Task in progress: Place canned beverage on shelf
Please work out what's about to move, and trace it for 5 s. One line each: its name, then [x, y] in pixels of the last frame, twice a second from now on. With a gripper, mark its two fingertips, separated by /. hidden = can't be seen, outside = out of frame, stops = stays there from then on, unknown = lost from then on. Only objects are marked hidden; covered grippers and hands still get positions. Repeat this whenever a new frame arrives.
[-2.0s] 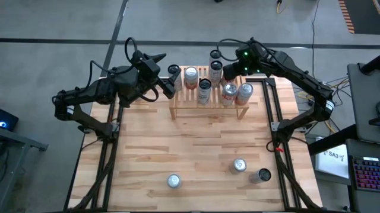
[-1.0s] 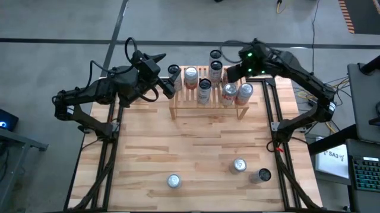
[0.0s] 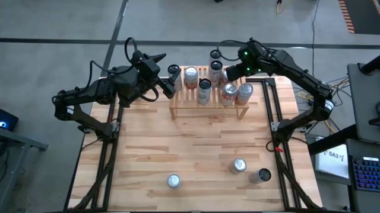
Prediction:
robot's left gripper: [166, 55]/[180, 69] [167, 56]/[181, 70] [174, 87]/[184, 98] [168, 96]/[179, 103] [141, 93]/[155, 98] [124, 77]/[139, 79] [122, 79]/[136, 81] [124, 83]/[138, 85] [125, 86]/[138, 87] [128, 87]/[137, 87] [126, 82]/[136, 83]
robot's right gripper: [235, 72]/[235, 72] [236, 66]/[236, 66] [235, 43]/[235, 43] [232, 38]/[232, 38] stops

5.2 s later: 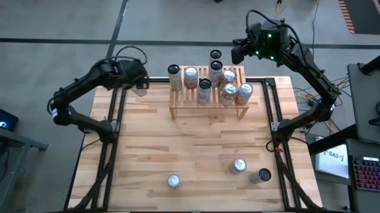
slim can with black lid: [137, 86] [158, 93] [174, 96] stops
robot's left gripper: [127, 82]/[138, 83] [145, 86]/[156, 88] [162, 88]/[172, 91] [167, 85]/[177, 89] [165, 84]/[175, 88] [165, 88]/[176, 92] [165, 86]/[175, 90] [165, 86]/[175, 91] [164, 86]/[175, 91] [165, 84]/[177, 89] [169, 82]/[182, 86]

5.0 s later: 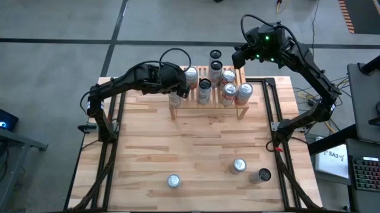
robot's left gripper: [169, 82]/[182, 86] [168, 77]/[180, 82] [161, 89]/[164, 99] [173, 105]/[173, 106] [176, 100]/[176, 100] [177, 99]/[177, 99] [176, 96]/[176, 96] [179, 95]/[179, 95] [180, 92]/[180, 92] [175, 94]/[175, 94] [172, 103]/[172, 103]
robot's right gripper: [234, 48]/[234, 48] [235, 49]/[235, 49] [239, 48]/[239, 48] [234, 56]/[234, 56] [231, 59]/[231, 59] [231, 59]/[231, 59] [232, 58]/[232, 58] [231, 59]/[231, 59] [229, 60]/[229, 60] [226, 63]/[226, 63] [214, 99]/[214, 99]

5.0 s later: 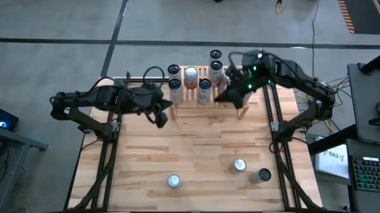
silver and red soda can: [238, 166] [238, 166] [238, 166] [238, 166] [238, 166] [238, 166] [238, 166] [238, 166] [237, 167] [215, 152] [192, 130]
robot's left gripper: [172, 103]/[172, 103] [164, 125]/[164, 125] [163, 125]/[163, 125] [162, 125]/[162, 125] [158, 122]/[158, 122] [154, 117]/[154, 117] [154, 118]/[154, 118] [154, 118]/[154, 118] [155, 118]/[155, 118] [159, 118]/[160, 121] [166, 114]/[171, 128]
robot's right gripper: [214, 99]/[214, 99] [214, 143]/[214, 143] [224, 153]/[224, 153] [241, 150]/[241, 150] [242, 150]/[242, 150] [230, 160]/[231, 158] [236, 164]/[243, 157] [235, 171]/[247, 162] [232, 172]/[241, 162] [220, 161]/[229, 154] [188, 131]/[198, 127]

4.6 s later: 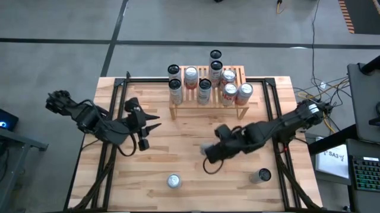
silver and red soda can: [211, 149] [187, 125] [180, 120] [174, 122] [173, 121] [159, 121] [157, 131] [163, 130] [164, 128] [178, 99] [205, 50]
robot's left gripper: [160, 118]/[161, 123] [168, 115]/[173, 131] [171, 115]/[177, 131] [173, 113]/[178, 129] [172, 113]/[177, 127] [159, 113]/[161, 129] [162, 123]/[158, 141] [167, 124]/[163, 142] [167, 121]/[164, 142] [155, 104]/[154, 125] [149, 81]/[155, 98]
robot's right gripper: [212, 153]/[221, 148] [187, 128]/[196, 124] [179, 120]/[188, 116] [173, 124]/[182, 121] [171, 125]/[181, 121] [171, 117]/[179, 104] [169, 139]/[171, 116] [161, 142]/[162, 119] [161, 139]/[162, 122] [171, 114]/[174, 97] [198, 57]/[205, 44]

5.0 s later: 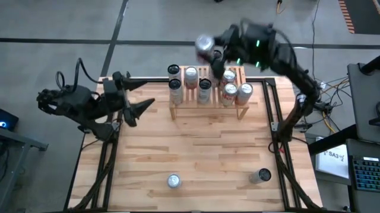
silver and red soda can: [205, 50] [225, 30] [231, 35] [240, 44] [237, 58] [235, 61] stops
robot's left gripper: [149, 81]/[155, 98] [158, 55]/[168, 68] [157, 44]/[169, 54] [152, 37]/[165, 46] [149, 35]/[162, 42] [151, 35]/[165, 42] stops
robot's right gripper: [198, 57]/[205, 44] [221, 32]/[225, 23] [227, 33]/[231, 27] [237, 42]/[244, 38] [233, 55]/[239, 52] [230, 60]/[236, 55] [231, 62]/[236, 57] stops

